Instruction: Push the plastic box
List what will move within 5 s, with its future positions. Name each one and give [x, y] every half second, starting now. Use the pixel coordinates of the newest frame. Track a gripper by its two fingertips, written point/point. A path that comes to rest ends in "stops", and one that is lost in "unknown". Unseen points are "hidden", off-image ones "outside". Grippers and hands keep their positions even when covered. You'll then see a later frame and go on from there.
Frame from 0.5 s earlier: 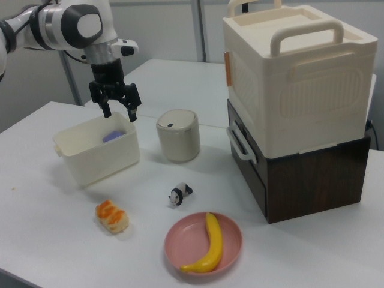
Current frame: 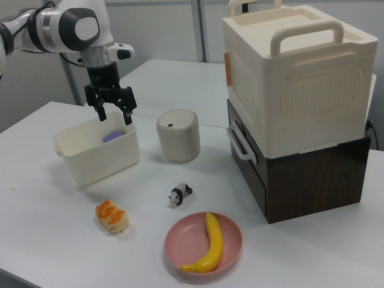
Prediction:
cream plastic box: [99, 149] [99, 149] [99, 149] [99, 149] [99, 149] [99, 148] [100, 148] [99, 147] [94, 146] [88, 145] [83, 144]
purple block: [115, 140] [115, 140] [115, 140] [115, 140] [115, 140] [116, 139] [116, 139] [116, 138] [110, 137] [104, 136] [100, 135]
gripper: [128, 124]/[105, 120] [126, 125]/[103, 122] [127, 126]/[104, 123] [127, 126]/[104, 123] [128, 127]/[104, 123] [125, 132]/[97, 132] [120, 135]/[91, 141] [125, 143]/[99, 152] [116, 141]/[91, 151] [106, 138]/[80, 146] [117, 122]/[91, 128]

